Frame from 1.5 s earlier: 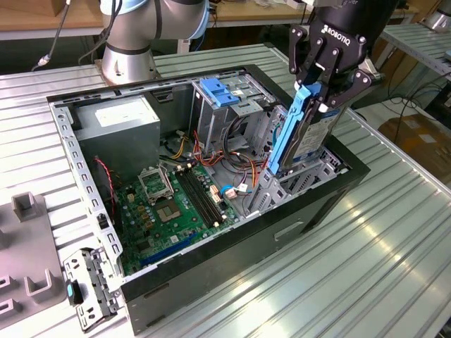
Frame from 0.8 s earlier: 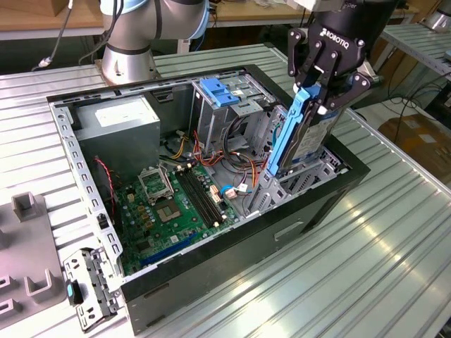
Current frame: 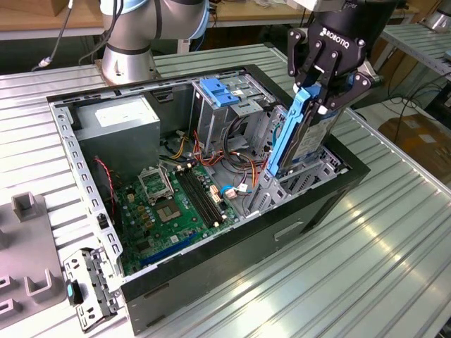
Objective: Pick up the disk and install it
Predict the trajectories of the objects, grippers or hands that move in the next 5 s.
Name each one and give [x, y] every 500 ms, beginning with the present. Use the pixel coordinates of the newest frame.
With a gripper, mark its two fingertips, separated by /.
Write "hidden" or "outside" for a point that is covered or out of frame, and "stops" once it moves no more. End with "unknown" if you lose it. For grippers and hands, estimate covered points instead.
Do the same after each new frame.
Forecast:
hard disk in blue caddy: [309, 127] [308, 131] [306, 134] [305, 137] [303, 140] [301, 145] [298, 150] [295, 156] [293, 159] [292, 163] [286, 177]
gripper: [299, 110]/[312, 122] [298, 113]/[310, 124] [297, 114]/[310, 126] [294, 120]/[307, 131] [292, 124]/[304, 136] [289, 130]/[301, 141] [285, 137]/[297, 149] [283, 142]/[295, 153] [281, 146]/[292, 157] [280, 146]/[293, 158] [279, 143]/[295, 160]

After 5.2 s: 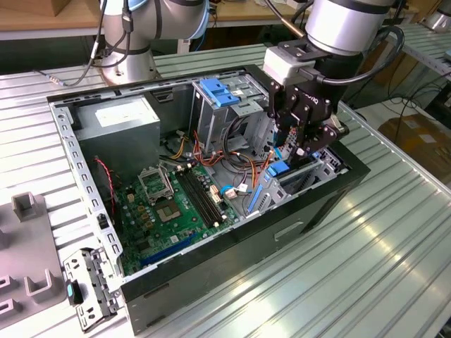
gripper: [279, 144]/[295, 160] [285, 150]/[289, 155] [287, 153]/[287, 153] [287, 153]/[287, 153] [287, 153]/[288, 153] [291, 152]/[291, 152] [297, 149]/[298, 149] [304, 146]/[304, 146] [305, 146]/[305, 146] [306, 144]/[307, 145] [309, 142]/[309, 143]

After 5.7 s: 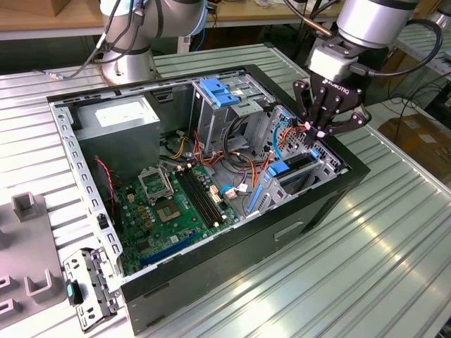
gripper: [310, 141]/[311, 141] [312, 140]/[313, 140] [313, 140]/[313, 140] [314, 138]/[314, 138] [315, 136]/[316, 136] [318, 134]/[318, 134] [320, 132]/[321, 132] [322, 129]/[322, 129] stops

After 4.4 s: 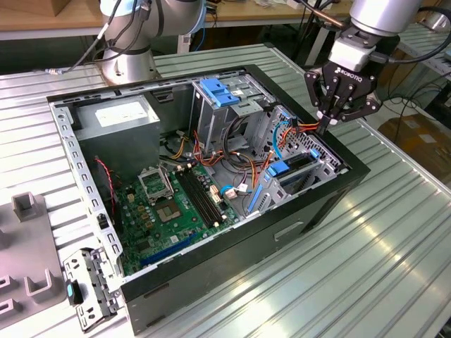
gripper: [322, 129]/[322, 129] [322, 129]/[323, 129] [321, 128]/[324, 129] [319, 127]/[327, 131] [321, 125]/[329, 129] [322, 122]/[330, 125] [323, 121]/[331, 124] stops

